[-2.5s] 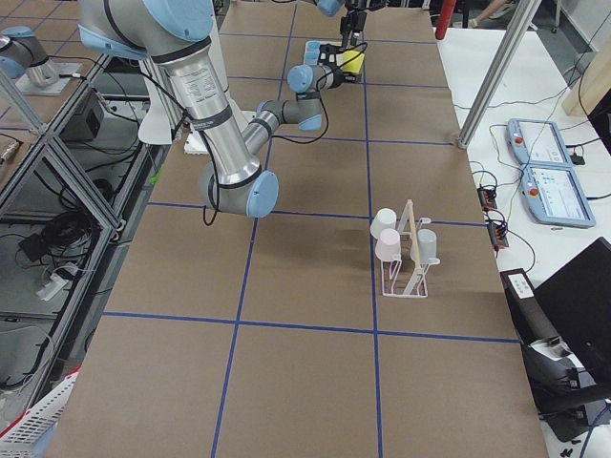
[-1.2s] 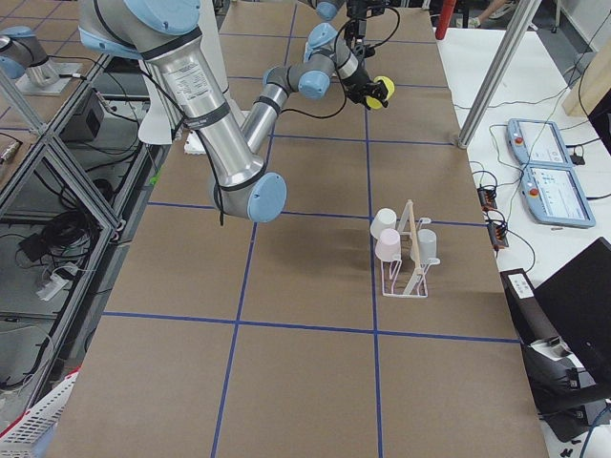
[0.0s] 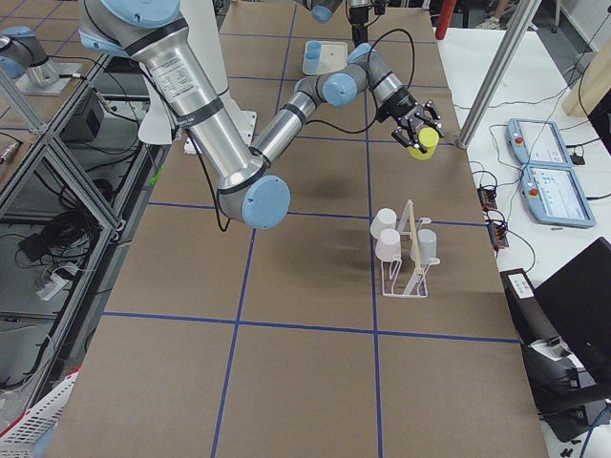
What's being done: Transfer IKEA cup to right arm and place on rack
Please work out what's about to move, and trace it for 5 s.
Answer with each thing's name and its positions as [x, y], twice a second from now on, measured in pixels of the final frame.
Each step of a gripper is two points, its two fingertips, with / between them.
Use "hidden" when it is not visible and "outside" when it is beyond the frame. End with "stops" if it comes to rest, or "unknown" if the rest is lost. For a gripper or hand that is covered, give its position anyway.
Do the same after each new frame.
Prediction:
yellow cup: [424, 143] [430, 165] [437, 186] [436, 197] [433, 205] [430, 212] [427, 220] [425, 226] stops
robot's left gripper: [358, 53]/[364, 55] [359, 53]/[365, 55] [360, 53]/[365, 55] [360, 53]/[365, 55] [360, 53]/[365, 56] [360, 54]/[365, 56] [359, 57]/[364, 59] [359, 58]/[363, 60] [358, 57]/[363, 60] [358, 50]/[362, 53] [351, 36]/[352, 40]
robot's right gripper: [426, 153]/[441, 139] [438, 173]/[452, 160] [443, 195]/[457, 183] [439, 210]/[453, 198] [435, 214]/[449, 202] [434, 220]/[448, 209] [432, 224]/[445, 213] [425, 222]/[441, 207] [425, 214]/[444, 197] [422, 195]/[444, 176] [405, 177]/[430, 165]

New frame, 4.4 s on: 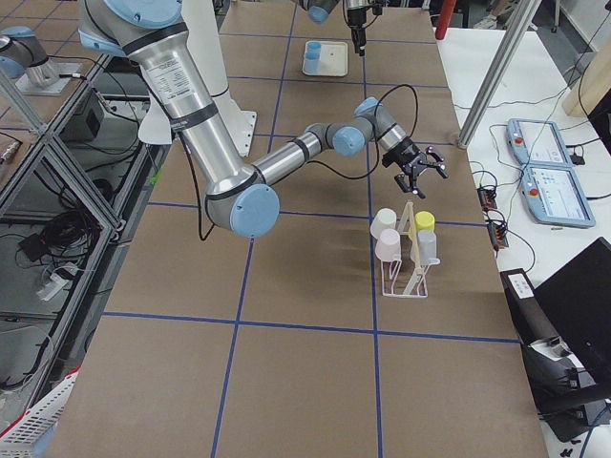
light blue cup: [314, 51] [314, 51] [314, 51] [314, 51] [314, 51] [314, 51] [314, 50] [317, 49] [337, 39] [353, 32] [366, 27]
robot's left gripper: [358, 52]/[363, 55] [354, 38]/[355, 42] [337, 28]/[337, 34] [325, 26]/[324, 35] [320, 32]/[318, 41] [318, 38]/[316, 45] [317, 43]/[316, 45] [318, 42]/[318, 42] [333, 29]/[333, 30] [352, 25]/[352, 25] [363, 19]/[363, 19]
robot's right gripper: [424, 198]/[445, 179] [408, 181]/[433, 167] [390, 153]/[411, 154] [374, 138]/[392, 146] [371, 136]/[388, 145] [371, 136]/[388, 145] [370, 136]/[388, 145] [370, 134]/[388, 143] [370, 123]/[389, 132] [375, 108]/[395, 116] [367, 89]/[386, 96]

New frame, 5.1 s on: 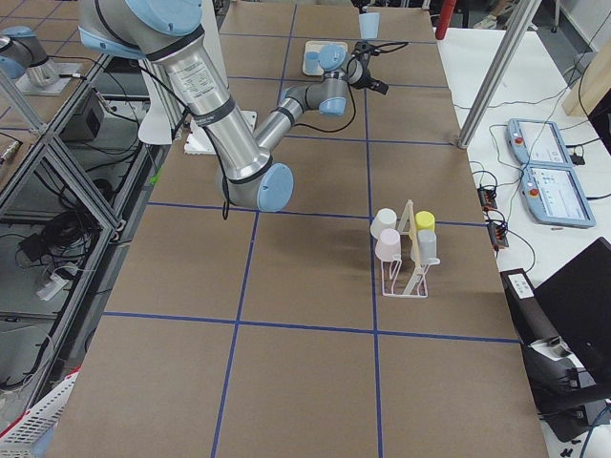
light blue cup: [368, 26] [364, 30] [359, 34] [355, 39] [351, 43] [350, 45] [353, 49] [362, 57] [369, 72] [376, 109] [380, 146]
robot's left gripper: [364, 18]/[364, 18] [360, 20]/[361, 20] [356, 26]/[356, 26] [351, 32]/[352, 32] [347, 36]/[348, 36] [347, 37]/[347, 37] [345, 36]/[350, 35] [346, 34]/[357, 31] [354, 41]/[362, 39] [363, 43]/[370, 44] [363, 44]/[369, 46]
robot's right gripper: [365, 85]/[384, 92] [351, 69]/[371, 74] [341, 58]/[361, 61] [338, 53]/[359, 56] [338, 50]/[359, 52] [343, 51]/[358, 52] [344, 54]/[359, 55] [350, 61]/[365, 62] [363, 79]/[379, 77] [373, 118]/[390, 110] [381, 160]/[399, 147]

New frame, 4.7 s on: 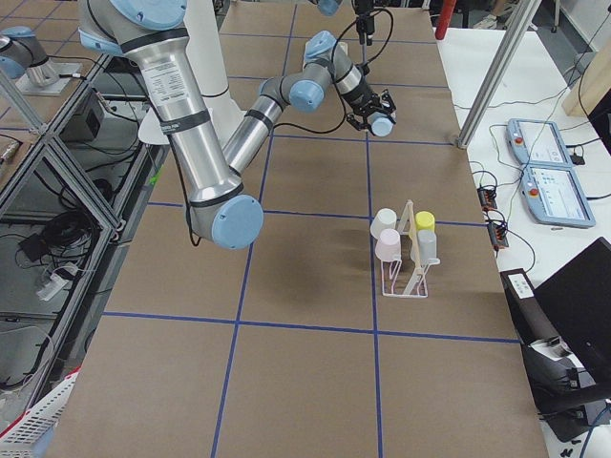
light blue cup: [379, 123] [380, 161] [381, 198] [384, 230] [395, 244] [400, 251] [399, 254] [397, 258] [394, 262] stops
robot's right gripper: [376, 135]/[394, 124] [382, 177]/[400, 163] [380, 215]/[398, 200] [382, 243]/[399, 230] [396, 258]/[412, 243] [402, 261]/[417, 244] [400, 265]/[415, 249] [398, 267]/[412, 251] [397, 267]/[412, 250] [397, 260]/[416, 239] [397, 243]/[419, 221]

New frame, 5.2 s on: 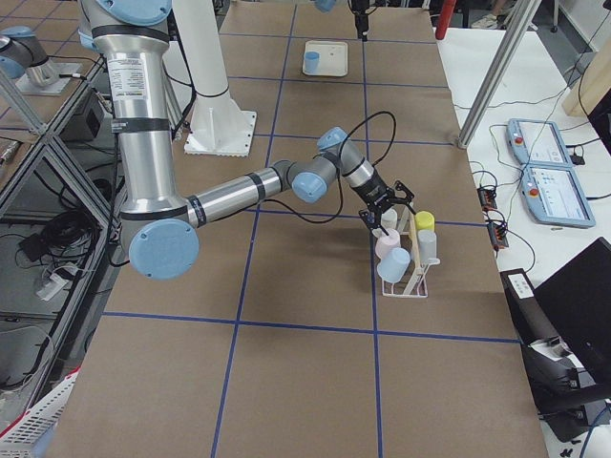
light blue cup: [311, 62] [311, 62] [311, 62] [311, 62] [313, 62] [314, 62] [323, 56] [332, 51] [343, 48] [356, 46] [360, 49]
robot's left gripper: [361, 39]/[365, 41] [349, 30]/[351, 35] [331, 37]/[331, 44] [319, 45]/[318, 52] [317, 48]/[316, 54] [316, 52]/[316, 52] [316, 49]/[316, 49] [327, 40]/[327, 40] [344, 36]/[344, 36] [356, 33]/[356, 33] [357, 42]/[357, 42]
robot's right gripper: [389, 234]/[413, 215] [367, 205]/[393, 202] [351, 175]/[372, 185] [345, 160]/[363, 173] [342, 159]/[361, 172] [342, 158]/[360, 170] [344, 152]/[363, 164] [352, 141]/[371, 152] [358, 122]/[379, 130] [354, 102]/[375, 107] [348, 83]/[368, 85]

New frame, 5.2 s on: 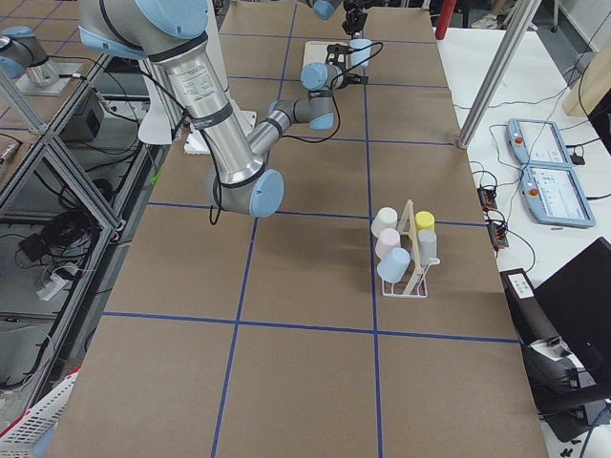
light blue cup: [360, 52] [357, 56] [354, 59] [354, 64] [359, 71] [363, 78] [380, 99] [401, 130] [421, 160] [436, 190] [441, 209]
robot's left gripper: [356, 45]/[356, 45] [353, 50]/[353, 49] [350, 53]/[350, 52] [350, 54]/[350, 54] [348, 52]/[357, 47] [353, 46]/[363, 41] [358, 50]/[366, 48] [364, 43]/[370, 41] stops
robot's right gripper: [343, 77]/[364, 80] [342, 72]/[363, 74] [342, 69]/[364, 70] [346, 69]/[365, 69] [349, 73]/[364, 73] [359, 86]/[374, 86] [373, 107]/[390, 101] [399, 144]/[418, 131] [424, 179]/[441, 162] [440, 205]/[454, 189] [448, 239]/[462, 222]

